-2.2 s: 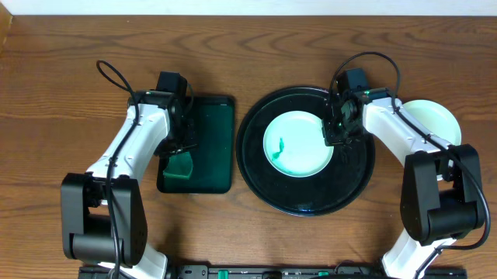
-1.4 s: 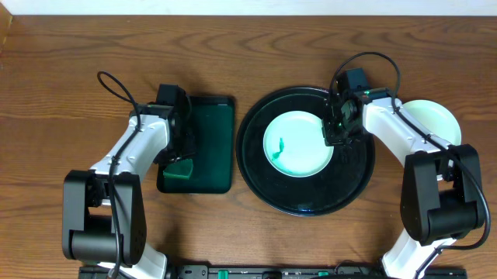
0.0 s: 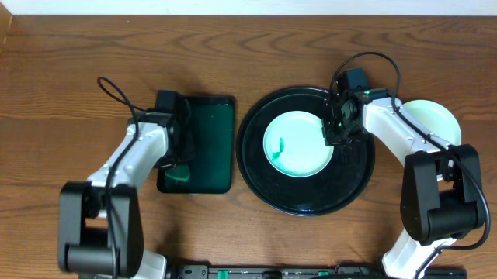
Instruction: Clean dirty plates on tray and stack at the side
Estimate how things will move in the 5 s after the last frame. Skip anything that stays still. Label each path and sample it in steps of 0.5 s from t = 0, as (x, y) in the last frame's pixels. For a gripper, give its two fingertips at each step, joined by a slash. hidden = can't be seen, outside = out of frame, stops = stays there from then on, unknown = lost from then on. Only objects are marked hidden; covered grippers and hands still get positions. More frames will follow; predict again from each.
green sponge: (178, 159) (187, 145) (197, 149) (201, 154) stops
robot's left gripper: (178, 159)/(180, 159) (186, 143)/(188, 142) (198, 146)/(200, 145) (198, 153)/(207, 151) (196, 151)/(210, 149) (197, 148)/(208, 146) (200, 148)/(212, 146) (202, 151)/(209, 150) (199, 151)/(212, 149) (201, 152)/(214, 150) (206, 152)/(208, 152)

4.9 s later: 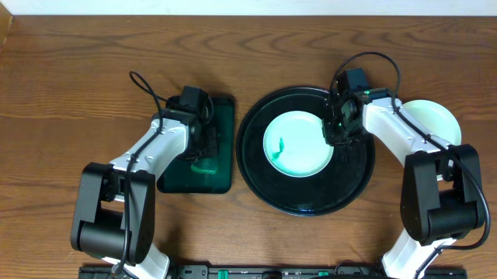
green sponge: (205, 153) (200, 150) (199, 147) (199, 146) (193, 142) (185, 138) (188, 139) (193, 135) (194, 134) (194, 134) (190, 131)
robot's left gripper: (206, 152)/(208, 151) (200, 146)/(201, 146) (198, 143)/(200, 143) (198, 143)/(200, 143) (195, 144)/(197, 144) (183, 136)/(184, 136) (187, 132)/(188, 132) (193, 131)/(195, 131) (193, 131)/(195, 131) (193, 131)/(195, 131) (187, 128)/(189, 127)
robot's right gripper: (329, 140)/(335, 139) (332, 140)/(332, 140) (332, 140)/(332, 140) (332, 140)/(332, 140) (332, 140)/(332, 140) (332, 140)/(332, 140) (332, 140)/(332, 140) (322, 133)/(328, 133) (324, 141)/(324, 141) stops

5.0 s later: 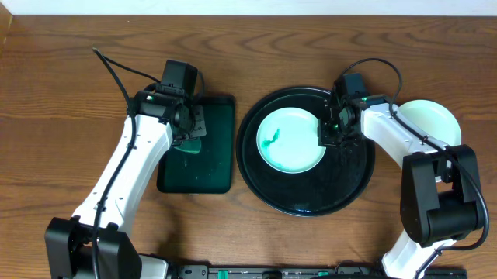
green sponge: (190, 131) (201, 121) (244, 127) (270, 139) (268, 139) (271, 140) (282, 143) (278, 140) (270, 138) (278, 136) (275, 141)
robot's left gripper: (187, 128)/(189, 127) (192, 116)/(194, 115) (250, 120)/(252, 120) (271, 135)/(272, 135) (267, 132)/(268, 132) (268, 136)/(270, 136) (290, 145)/(291, 145) (278, 129)/(280, 129) (265, 133)/(267, 133) (279, 133)/(280, 133) (274, 135)/(276, 135)

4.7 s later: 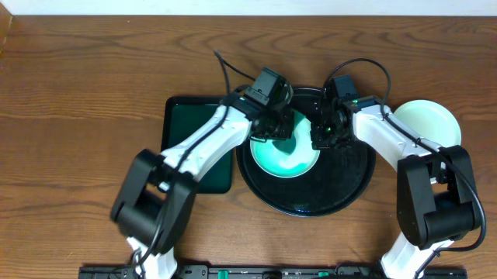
green sponge: (285, 134) (268, 145) (269, 146) (286, 145) (281, 146) (281, 150) (282, 154) (281, 153) (282, 146) (254, 144) (193, 147)
robot's left gripper: (291, 134)/(292, 134) (268, 143)/(269, 143) (270, 145)/(272, 144) (292, 144)/(293, 144) (278, 141)/(280, 141) (276, 144)/(277, 144) (276, 154)/(277, 153) (271, 147)/(272, 146) (277, 140)/(278, 139) (262, 138)/(263, 137) (187, 144)/(189, 144)

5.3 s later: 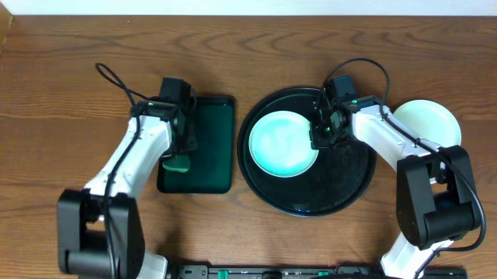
mint green plate: (283, 144) (283, 144) (283, 144) (283, 144) (287, 144) (291, 140) (300, 121) (305, 119) (295, 111) (250, 107) (216, 98)
robot's left gripper: (176, 148)/(178, 148) (168, 154)/(185, 152) (105, 133)/(132, 116) (96, 141)/(124, 120) stops
robot's right gripper: (316, 143)/(316, 143) (316, 143)/(316, 143) (315, 143)/(318, 143) (310, 140)/(322, 140) (312, 140)/(317, 140) (325, 136)/(325, 136) (333, 123)/(333, 123) (337, 122)/(337, 122) (328, 113)/(328, 113) (284, 102)/(284, 102) (249, 88)/(249, 88)

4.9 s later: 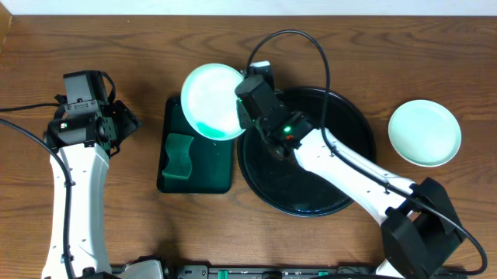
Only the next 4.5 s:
mint green plate: (217, 102) (212, 84) (196, 81) (184, 74) (179, 75) (181, 74) (188, 81) (198, 90) (210, 97) (287, 79)
robot's right gripper: (252, 94)/(252, 94) (248, 72)/(248, 72) (229, 64)/(229, 64) (216, 58)/(216, 58) (210, 59)/(210, 59) (210, 61)/(210, 61) (220, 61)/(220, 61) (229, 83)/(229, 83) (247, 84)/(247, 84) (326, 70)/(326, 70)

